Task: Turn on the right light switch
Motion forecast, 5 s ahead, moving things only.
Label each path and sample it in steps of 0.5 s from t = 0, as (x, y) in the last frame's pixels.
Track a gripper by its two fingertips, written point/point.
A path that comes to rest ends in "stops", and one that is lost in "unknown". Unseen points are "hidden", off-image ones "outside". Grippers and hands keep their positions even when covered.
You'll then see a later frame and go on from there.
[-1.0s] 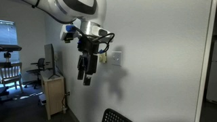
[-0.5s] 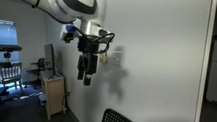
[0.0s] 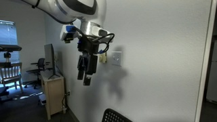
gripper: (87, 85)/(81, 80) (90, 86)/(82, 81) (103, 80)/(92, 79) (113, 75)/(101, 77) (113, 75)/(101, 76) (115, 72)/(102, 74) (114, 72)/(102, 75) (114, 72)/(103, 75) (114, 68)/(103, 73) (113, 63)/(106, 69) (113, 64)/(107, 70)

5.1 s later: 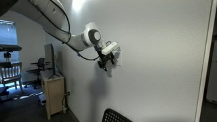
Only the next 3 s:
gripper: (113, 64)/(107, 71) (117, 62)/(110, 69) (117, 63)/(110, 70) (117, 59)/(111, 67) (117, 59)/(111, 67) (118, 59)/(111, 66) (112, 60)/(103, 66)

